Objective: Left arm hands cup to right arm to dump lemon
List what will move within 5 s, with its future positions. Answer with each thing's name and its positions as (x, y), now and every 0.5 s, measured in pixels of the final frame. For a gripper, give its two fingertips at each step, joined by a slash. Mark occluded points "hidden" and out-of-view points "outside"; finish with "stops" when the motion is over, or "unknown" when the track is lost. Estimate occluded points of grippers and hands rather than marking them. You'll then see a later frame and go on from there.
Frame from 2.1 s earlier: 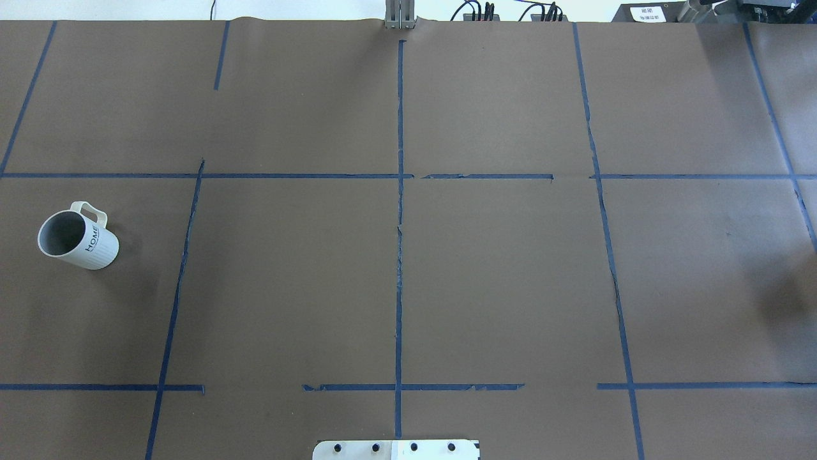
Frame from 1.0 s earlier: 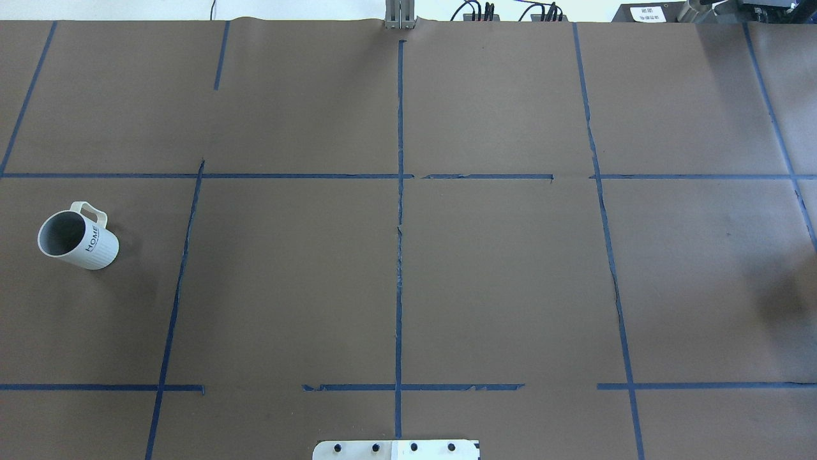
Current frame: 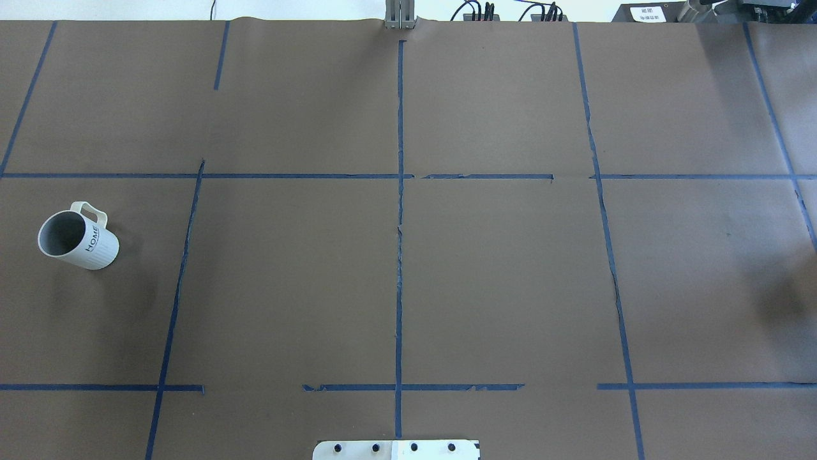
white mug: (79, 238) (79, 238) (79, 238) (79, 238) (70, 220) (119, 198) (184, 176) (243, 161) (288, 166) (333, 166) (367, 161)
robot's left gripper: outside outside/(41, 220) (11, 231)/(60, 233) (37, 234)/(60, 235) (43, 222)/(45, 222) (59, 174)/(61, 174) (134, 151)/(136, 150) (218, 165)/(221, 164) (270, 175)/(272, 174) (304, 173)/(306, 171) (345, 166)/(346, 165)
robot's right gripper: outside outside outside outside outside outside (793, 152)/outside (681, 158)/(705, 125) (566, 170)/(590, 136) (459, 181)/(490, 147) (402, 193)/(440, 160)

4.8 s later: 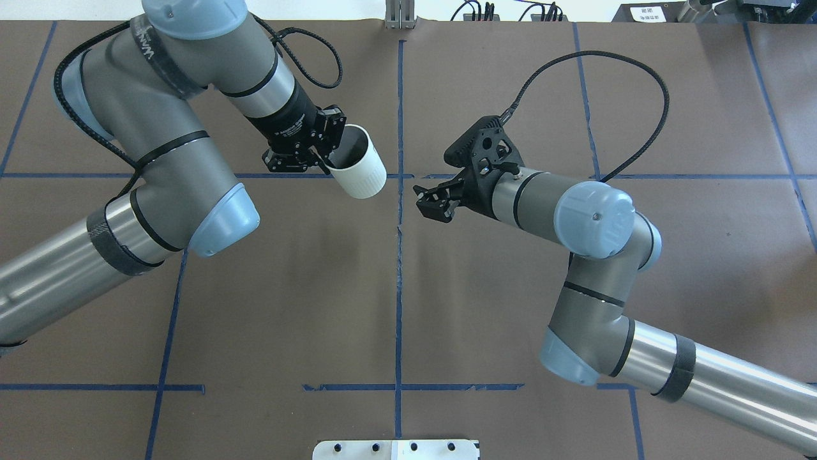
white mug: (356, 161) (379, 161) (390, 170) (400, 178) (403, 177) (403, 176) (401, 177) (402, 178) (413, 169) (459, 140) (554, 124)
yellow-green lemon: hidden hidden hidden (405, 181) (408, 181) (410, 181) (406, 182) (405, 187) (416, 179) (456, 153) hidden
robot's left gripper: (326, 169)/(328, 168) (352, 167)/(354, 166) (367, 186)/(369, 185) (378, 193)/(381, 192) (382, 192)/(384, 190) (383, 191)/(385, 189) (379, 195)/(390, 187) (349, 188)/(392, 157) (276, 177)/(324, 150) (166, 161)/(215, 154) (87, 138)/(137, 145)
robot's right gripper: (419, 188)/(455, 154) (394, 201)/(433, 168) (392, 205)/(431, 171) (392, 205)/(431, 172) (391, 207)/(430, 174) (390, 207)/(429, 173) (386, 204)/(421, 173) (389, 205)/(423, 175) (398, 199)/(431, 170) (442, 163)/(479, 145) (545, 146)/(584, 130)

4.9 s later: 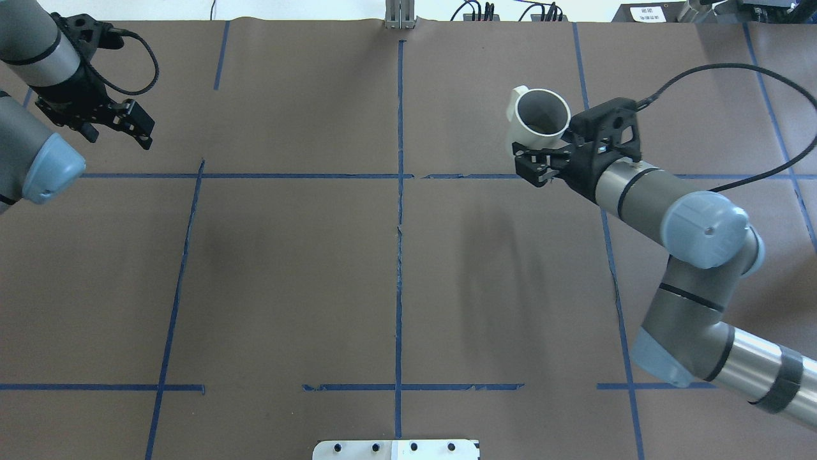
white mug: (536, 121) (628, 137) (720, 151) (768, 157) hidden hidden hidden hidden hidden hidden hidden
robot's left gripper: (96, 138)/(146, 145) (80, 139)/(130, 146) (80, 139)/(130, 147) (81, 138)/(131, 146) stops
robot's right gripper: (523, 145)/(562, 129) (625, 160)/(664, 143) (712, 176)/(749, 161) (816, 186)/outside outside outside outside outside outside outside outside

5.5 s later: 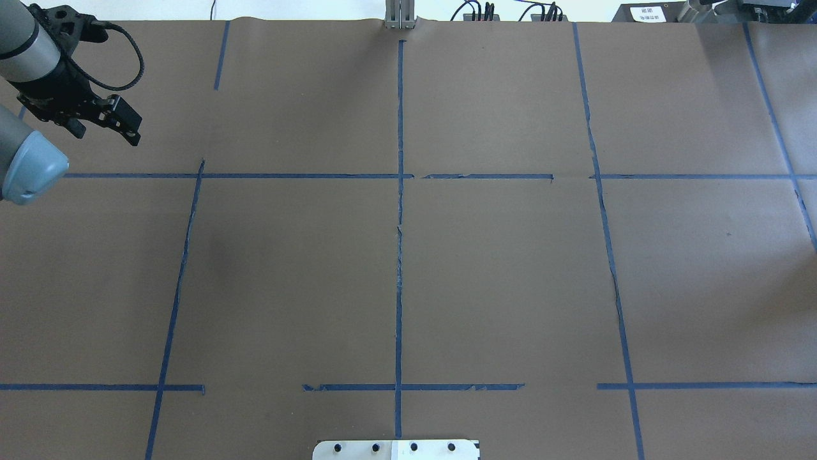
robot's left gripper: (84, 134)/(135, 141) (84, 134)/(135, 141) (84, 134)/(135, 141) (84, 134)/(135, 141) (85, 137)/(136, 144) (86, 138)/(137, 145) (86, 138)/(136, 145) (86, 138)/(137, 145) (86, 138)/(136, 145) (86, 136)/(137, 144) (108, 130)/(161, 130)
robot's right gripper: outside outside outside outside outside outside outside outside outside outside (715, 69)/(749, 56)

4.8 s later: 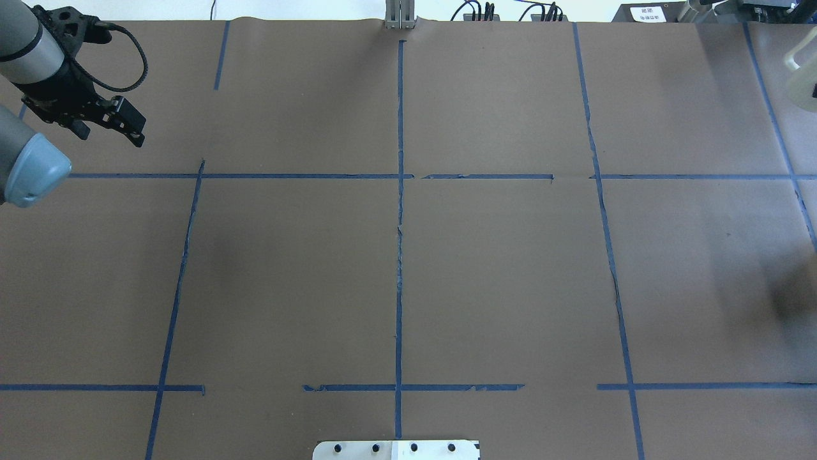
white mug: (809, 72) (683, 59) (550, 85) (462, 126) (403, 138) (393, 139) (383, 139) (375, 139) stops
robot's left gripper: (94, 132)/(146, 137) (138, 127)/(193, 124) (188, 121)/(243, 112) (215, 116)/(270, 102) (255, 124)/(310, 107) (297, 140)/(352, 123) (313, 141)/(367, 121) (321, 147)/(373, 129) (325, 154)/(376, 137) (341, 158)/(368, 149) (343, 160)/(363, 154)
robot's right gripper: (769, 77)/(802, 64) (657, 75)/(692, 62) (527, 106)/(566, 93) (442, 157)/(481, 136) (394, 164)/(432, 141) (378, 161)/(417, 139) (375, 165)/(414, 143) (367, 166)/(407, 144) stops

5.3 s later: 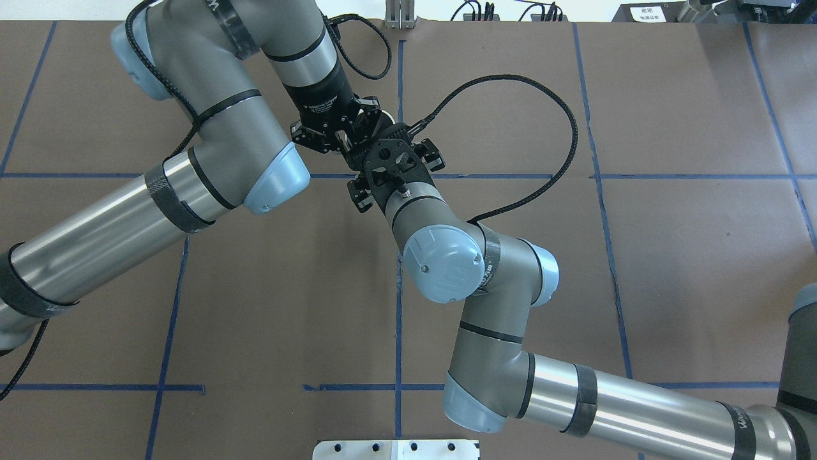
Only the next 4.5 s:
white mug: (374, 139) (374, 139) (374, 139) (374, 138) (373, 128) (343, 100) (261, 91) (156, 133) (95, 175) (54, 212)
robot's left gripper: (349, 159)/(358, 156) (352, 158)/(356, 156) (353, 157)/(356, 156) (353, 154)/(355, 153) (350, 140)/(353, 139) (328, 106)/(331, 105) (237, 95)/(239, 94) (129, 124)/(131, 124) (50, 195)/(52, 195) (24, 213)/(28, 213)
robot's right gripper: (364, 165)/(404, 143) (361, 167)/(407, 141) (363, 168)/(408, 142) (364, 169)/(410, 143) (363, 175)/(408, 149) (359, 176)/(405, 149) (385, 153)/(430, 128) (482, 124)/(527, 107) (588, 113)/(633, 100) (639, 119)/(682, 104)

